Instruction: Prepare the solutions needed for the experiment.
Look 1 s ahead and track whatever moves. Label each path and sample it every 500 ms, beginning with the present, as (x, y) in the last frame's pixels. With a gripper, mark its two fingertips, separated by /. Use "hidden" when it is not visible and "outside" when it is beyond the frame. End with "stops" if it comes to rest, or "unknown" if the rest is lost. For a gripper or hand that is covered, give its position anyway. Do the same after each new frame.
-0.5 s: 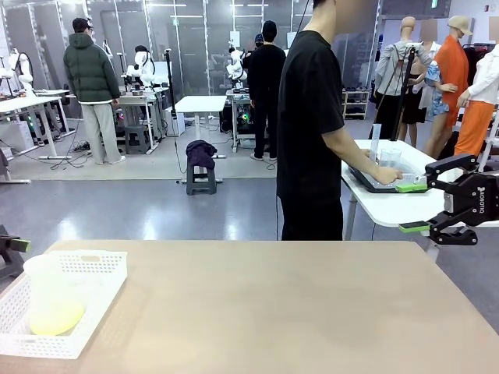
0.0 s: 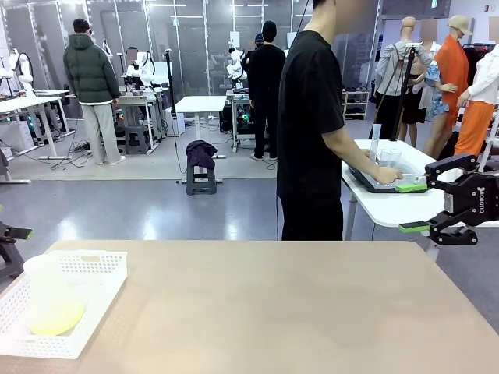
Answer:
robot's left gripper: outside/(28, 234) outside/(13, 233) outside/(13, 233)

